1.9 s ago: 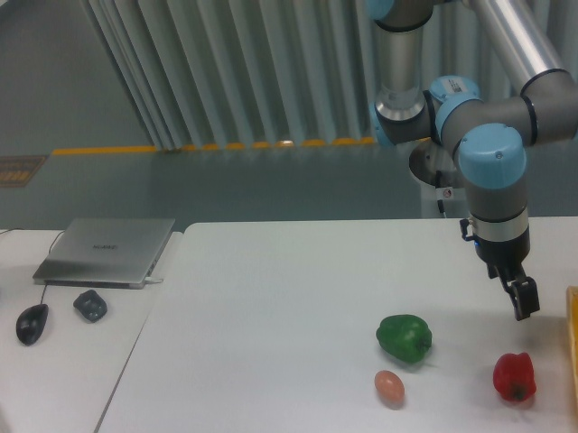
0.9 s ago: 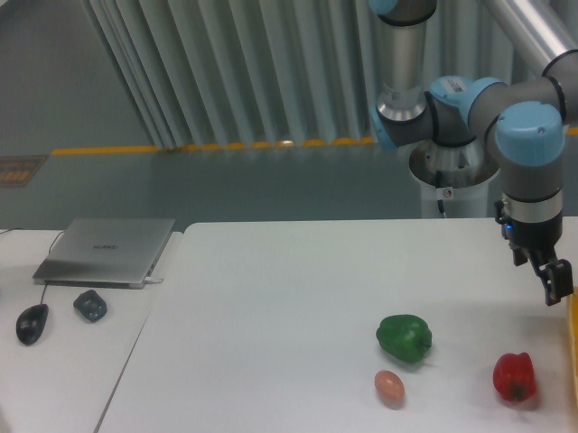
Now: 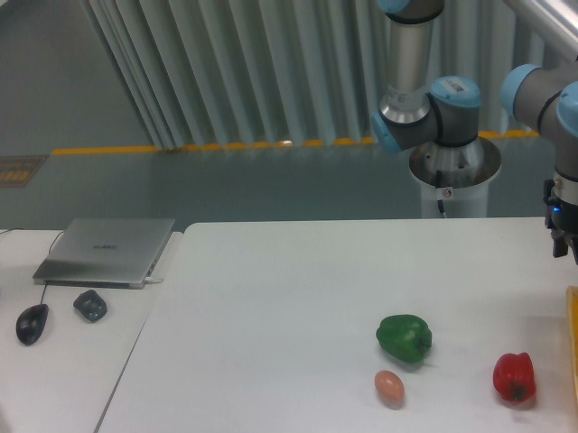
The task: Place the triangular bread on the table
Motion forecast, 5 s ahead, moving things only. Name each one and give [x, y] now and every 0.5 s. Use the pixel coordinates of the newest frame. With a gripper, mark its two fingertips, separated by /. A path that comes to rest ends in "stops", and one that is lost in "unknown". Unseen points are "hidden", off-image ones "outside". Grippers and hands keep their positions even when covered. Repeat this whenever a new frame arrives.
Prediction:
gripper: outside/[562, 257] outside/[563, 255] outside/[570, 254] outside outside outside outside outside outside stops

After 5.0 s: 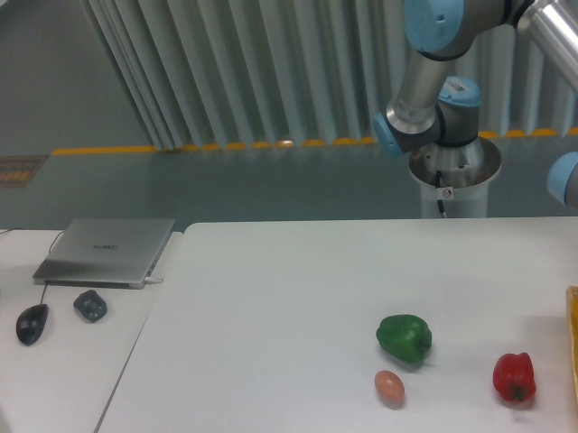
triangular bread: hidden hidden hidden hidden hidden [576, 311] [493, 307] [473, 307] [460, 322] [453, 329] [453, 329]
gripper: outside outside outside outside outside outside [489, 292]/[484, 288] [485, 295]/[476, 288] [489, 304]/[473, 291] [506, 317]/[464, 285] [517, 317]/[476, 287]

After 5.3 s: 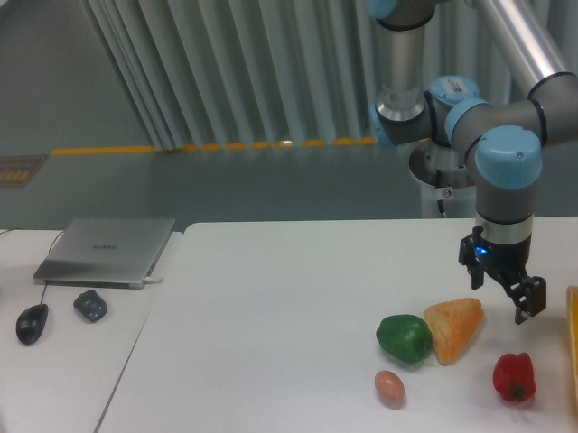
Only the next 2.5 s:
gripper: [521, 318]/[480, 287] [527, 320]/[486, 290] outside outside outside outside

